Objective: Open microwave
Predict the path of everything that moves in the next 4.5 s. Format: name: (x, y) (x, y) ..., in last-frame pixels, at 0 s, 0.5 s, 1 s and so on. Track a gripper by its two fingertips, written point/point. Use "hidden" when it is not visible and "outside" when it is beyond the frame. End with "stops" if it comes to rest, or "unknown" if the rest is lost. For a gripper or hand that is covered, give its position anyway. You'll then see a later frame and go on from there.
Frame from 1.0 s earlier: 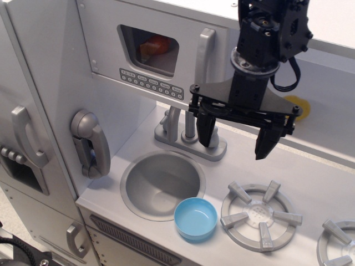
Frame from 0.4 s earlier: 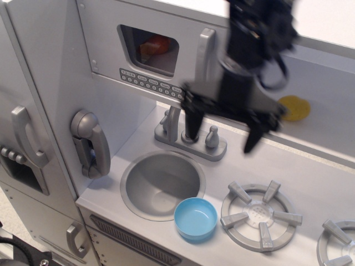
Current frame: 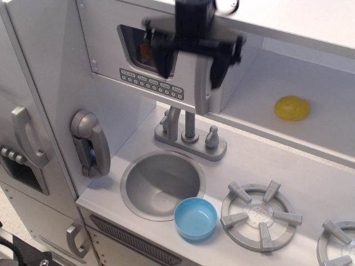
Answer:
microwave door: (152, 53) (152, 53) (152, 53) (147, 62) (143, 68) (143, 68) (143, 68) (138, 70) (118, 82) (83, 93)
black robot gripper: (165, 78)/(215, 89) (172, 62)/(219, 69) (192, 62)/(217, 65) (173, 75)/(192, 80) (136, 93)/(179, 105) (188, 103)/(243, 118) (249, 99)/(302, 110) (209, 77)/(258, 85) (146, 77)/(189, 89) (108, 101)/(152, 112)

